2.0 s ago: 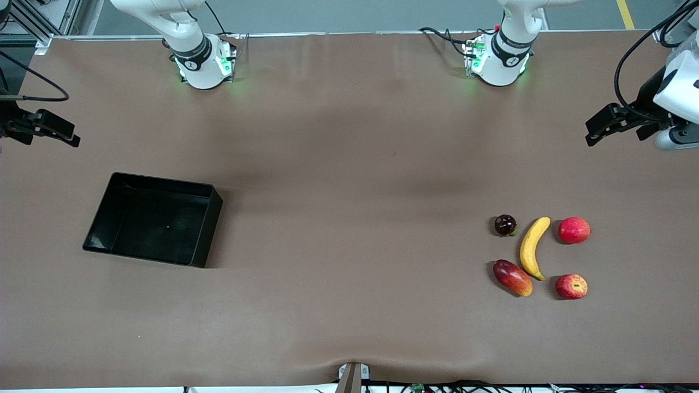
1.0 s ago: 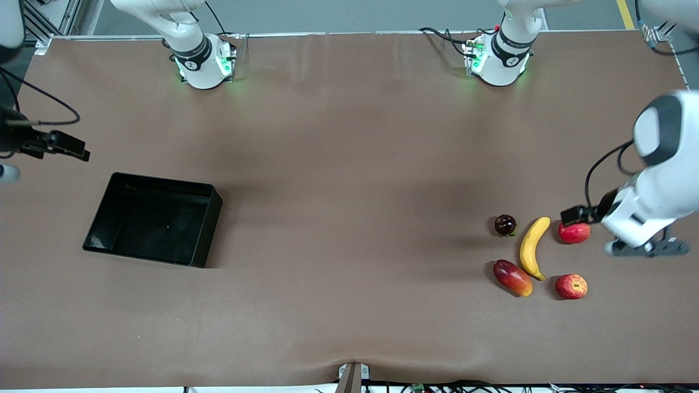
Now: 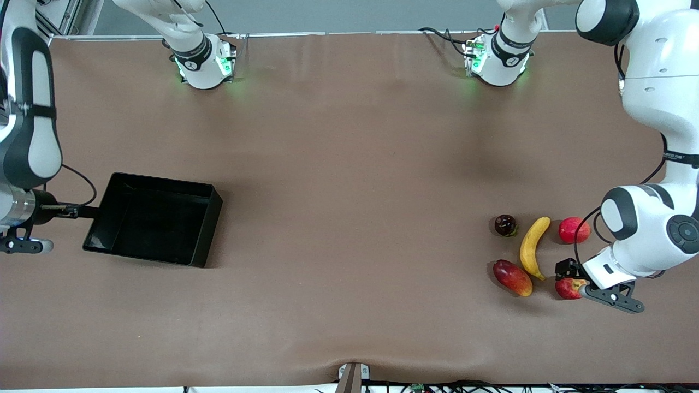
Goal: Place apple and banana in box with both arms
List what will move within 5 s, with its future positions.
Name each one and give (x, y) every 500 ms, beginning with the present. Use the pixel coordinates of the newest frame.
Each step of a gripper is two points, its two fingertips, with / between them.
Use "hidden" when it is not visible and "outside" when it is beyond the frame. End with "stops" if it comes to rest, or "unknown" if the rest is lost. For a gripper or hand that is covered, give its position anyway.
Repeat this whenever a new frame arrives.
black box: (153, 219) (153, 219) (153, 219) (160, 216) (166, 212) (214, 207) (267, 203) (327, 200) (359, 202) (363, 202) (364, 203)
red-yellow apple: (571, 287) (571, 287) (571, 287) (582, 285) (592, 283) (569, 254) (542, 221) (485, 192) (434, 186) hidden hidden
robot's left gripper: (558, 279)/(591, 290) (555, 282)/(586, 294) (556, 285)/(581, 295) (574, 291)/(599, 301) (581, 283)/(609, 293) (565, 260)/(594, 266) (528, 224)/(557, 225) (468, 194)/(495, 189) (417, 189)/(440, 181) (392, 198)/(413, 189) (391, 205)/(410, 196)
robot's right gripper: (62, 211)/(97, 214) (78, 206)/(106, 209) (91, 205)/(113, 207) (104, 208)/(106, 208) (107, 203)/(109, 203) (144, 202)/(145, 202) (205, 201)/(207, 201) (273, 195)/(275, 195) (307, 193)/(308, 193) (302, 197)/(315, 198) (230, 192)/(263, 196)

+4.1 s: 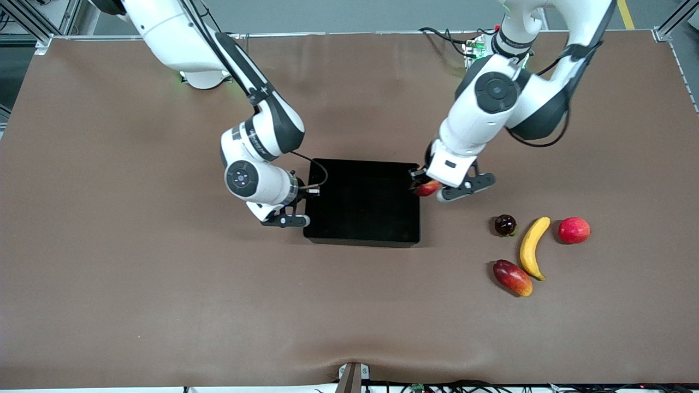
red-yellow apple: (428, 186) hidden hidden hidden hidden hidden (390, 198) stops
robot's left gripper: (412, 189)/(435, 182) (391, 199)/(412, 190) (390, 205)/(409, 196) (383, 206)/(402, 198) (375, 208)/(401, 197) (385, 212)/(413, 197) (460, 228)/(494, 215) (500, 236)/(535, 234) (515, 247)/(543, 253) (515, 248)/(541, 254) (515, 247)/(536, 252)
robot's right gripper: (309, 194)/(310, 194) (298, 196)/(313, 197) (223, 192)/(257, 197) (125, 197)/(161, 207) (44, 178)/(84, 182) (41, 146)/(85, 144) (45, 137)/(90, 136) (54, 132)/(98, 137) (45, 134)/(89, 134) stops

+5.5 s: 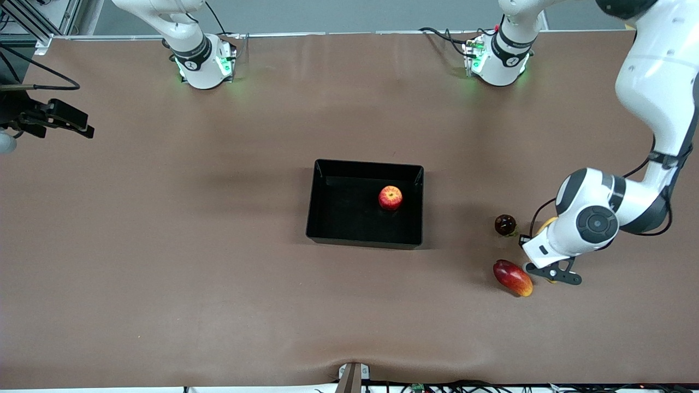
yellow banana: (544, 249) (499, 230) (436, 212) (374, 193) (358, 200) (354, 205) stops
robot's left gripper: (528, 249)/(541, 252) (502, 223)/(516, 227) (418, 203)/(432, 207) (357, 196)/(370, 197) (343, 202)/(355, 203) (341, 207)/(352, 209) (337, 213)/(363, 215) (421, 216)/(462, 215) (507, 202)/(553, 195) (549, 173)/(598, 168) (569, 131)/(617, 128)

